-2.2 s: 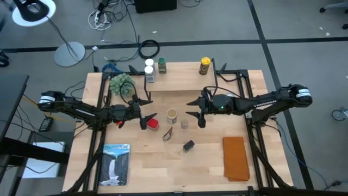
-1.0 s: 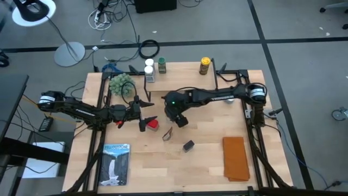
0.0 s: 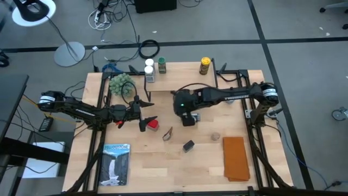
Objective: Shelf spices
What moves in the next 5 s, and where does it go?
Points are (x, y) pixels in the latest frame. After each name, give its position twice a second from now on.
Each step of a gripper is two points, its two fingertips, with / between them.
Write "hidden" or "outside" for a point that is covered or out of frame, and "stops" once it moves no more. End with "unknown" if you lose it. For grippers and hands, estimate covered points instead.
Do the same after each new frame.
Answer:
tan-lidded spice jar: (191, 118) (191, 117) (190, 117) (191, 117) (192, 110) (186, 95) (183, 85) (182, 77) (184, 79) stops
robot's right gripper: (179, 116)/(178, 105) (192, 121)/(193, 111) (189, 122)/(189, 112) (191, 124)/(192, 116) (193, 119)/(195, 109) (177, 100)/(182, 91) (175, 85)/(180, 77) (176, 80)/(182, 73) (175, 82)/(182, 74) (176, 81)/(182, 72) (179, 77)/(186, 68)

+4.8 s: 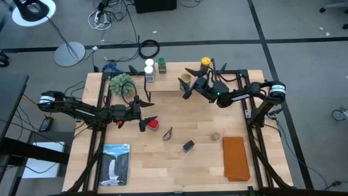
tan-lidded spice jar: (185, 82) (186, 79) (186, 79) (186, 79) (186, 79) (187, 77) (189, 75) (190, 72) (190, 70) (190, 69) (190, 68)
robot's right gripper: (178, 78)/(185, 69) (179, 76)/(186, 67) (182, 75)/(189, 65) (198, 88)/(198, 87) (188, 97)/(188, 97) (184, 88)/(184, 88) (188, 83)/(188, 83) (194, 88)/(194, 88) (193, 84)/(193, 84) (191, 79)/(191, 79) (191, 75)/(191, 75)

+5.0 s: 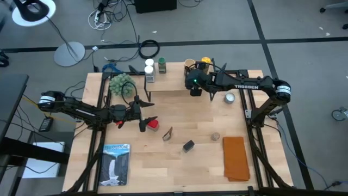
robot's left gripper: (155, 104)/(157, 116) (154, 104)/(157, 116) (154, 104)/(157, 116) (155, 104)/(157, 116) (154, 101)/(157, 113) (152, 98)/(157, 109) (153, 99)/(157, 110) (155, 105)/(157, 113) (155, 106)/(157, 112) (154, 109)/(157, 116) (159, 110)/(161, 119)
robot's right gripper: (191, 75)/(191, 75) (192, 73)/(192, 73) (196, 83)/(196, 83) (210, 101)/(210, 101) (220, 110)/(220, 110) (225, 113)/(225, 113) (220, 124)/(220, 124) (212, 133)/(212, 133) (208, 137)/(208, 137) stops

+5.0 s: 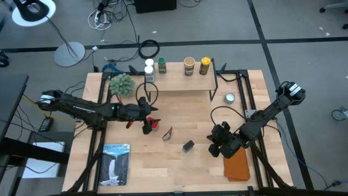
robot's left gripper: (159, 110)/(161, 119) (152, 115)/(152, 124) (152, 116)/(150, 124) (154, 118)/(151, 126) (155, 120)/(152, 128) (154, 116)/(152, 124) (155, 116)/(153, 123) (156, 115)/(155, 123) (155, 114)/(154, 124) (154, 116)/(152, 126) (154, 118)/(152, 125)

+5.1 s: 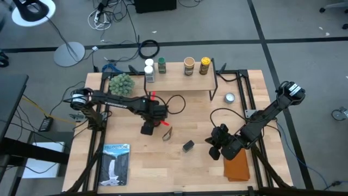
red-lidded spice tin: (156, 121) (159, 107) (162, 92) (166, 77) stops
robot's left gripper: (155, 117)/(153, 124) (163, 94)/(162, 103) (162, 69)/(162, 77) (163, 74)/(163, 80) (167, 75)/(167, 81) (166, 76)/(166, 83) (165, 74)/(165, 82) (165, 73)/(166, 81) stops

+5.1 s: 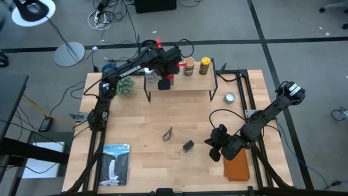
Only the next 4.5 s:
robot's left gripper: (167, 71)/(167, 81) (169, 68)/(170, 79) (172, 76)/(169, 88) (158, 83)/(160, 96) (141, 103)/(143, 114) (143, 108)/(145, 119) stops
robot's right gripper: (205, 142)/(205, 142) (205, 142)/(205, 142) (205, 142)/(205, 142) (205, 144)/(205, 144) (201, 137)/(201, 137) (186, 130)/(186, 130) (158, 139)/(158, 139) (159, 143)/(159, 143) (172, 138)/(172, 138) (172, 128)/(172, 128)

